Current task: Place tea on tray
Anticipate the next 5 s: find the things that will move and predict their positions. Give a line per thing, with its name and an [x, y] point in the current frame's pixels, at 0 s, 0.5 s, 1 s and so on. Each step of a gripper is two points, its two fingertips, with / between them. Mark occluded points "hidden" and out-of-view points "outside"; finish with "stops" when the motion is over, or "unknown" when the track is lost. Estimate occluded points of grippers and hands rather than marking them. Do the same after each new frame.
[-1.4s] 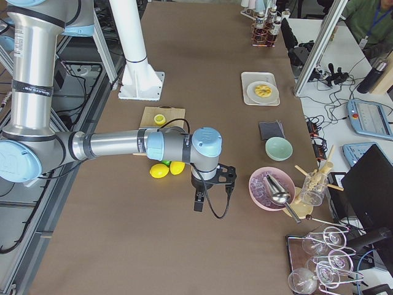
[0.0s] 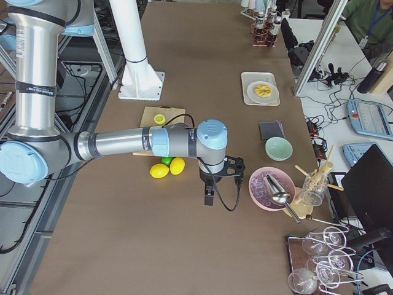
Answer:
robot's left gripper: outside outside outside outside outside/[243, 0] [255, 1]/[255, 5] [260, 6]/[260, 11] [261, 8]/[261, 13] [261, 10]/[260, 15] [262, 12]/[262, 15] [265, 8]/[265, 10]
robot's right gripper: [211, 182]/[209, 203] [215, 177]/[214, 199] [214, 177]/[215, 200] [220, 173]/[223, 195] stops

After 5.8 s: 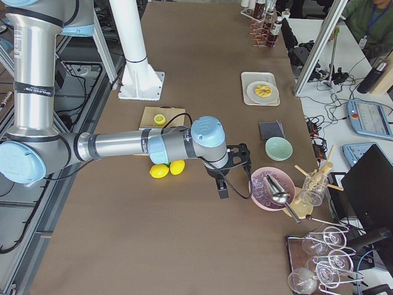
tea bottle with white cap: [259, 6] [250, 22] [242, 39] [230, 54] [218, 68] [212, 75] stops
robot's left gripper: outside outside [250, 20]/[247, 21] [229, 52]/[225, 54] [221, 60]/[217, 62] [217, 63]/[213, 65] [217, 62]/[212, 65] [219, 57]/[209, 62] [228, 44]/[220, 48] [231, 16]/[227, 21] outside/[222, 1]
robot's right gripper: [221, 172]/[225, 194] [222, 170]/[226, 192] [222, 167]/[227, 189] [222, 165]/[227, 187] [222, 165]/[227, 186] [222, 164]/[227, 186] [222, 164]/[227, 186] [222, 162]/[227, 183] [228, 154]/[234, 175] [230, 138]/[239, 157] [233, 102]/[245, 117]

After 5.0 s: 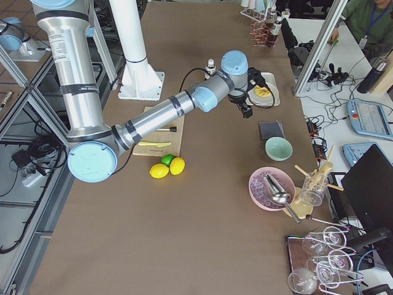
tea bottle with white cap: [210, 76] [210, 76] [210, 76] [210, 76] [210, 76] [210, 76] [210, 76] [210, 76] [214, 71] [227, 67] [241, 62]
robot's left gripper: outside/[222, 1] outside outside outside/[215, 0] outside stops
robot's right gripper: [233, 102]/[245, 117] [225, 73]/[237, 84] [212, 64]/[225, 72] [199, 56]/[211, 63] [200, 57]/[211, 63] [204, 60]/[214, 66] [206, 60]/[215, 65] [209, 62]/[213, 64] [213, 57]/[216, 59] [225, 51]/[228, 53] [246, 46]/[249, 49]

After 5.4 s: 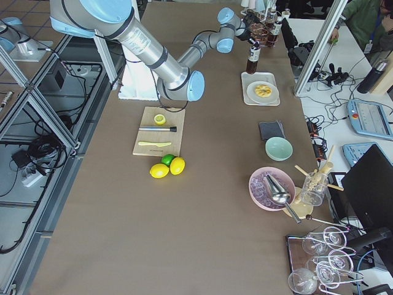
tea bottle with white cap: [253, 59] [258, 65] stops
robot's left gripper: outside outside outside outside outside outside outside outside outside outside outside/[205, 1]
robot's right gripper: [256, 45]/[259, 47] [261, 50]/[263, 53] [261, 53]/[264, 55] [261, 53]/[264, 56] [258, 48]/[265, 56] [262, 42]/[269, 51] [262, 51]/[267, 64] [250, 101]/[252, 116] [220, 170]/[224, 187] [202, 193]/[203, 214] [200, 198]/[199, 220]

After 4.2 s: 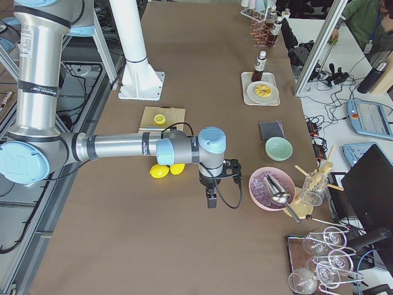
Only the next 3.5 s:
robot's right gripper: [209, 184]/[212, 204] [201, 196]/[201, 217] [198, 200]/[198, 222] [198, 204]/[197, 226] stops

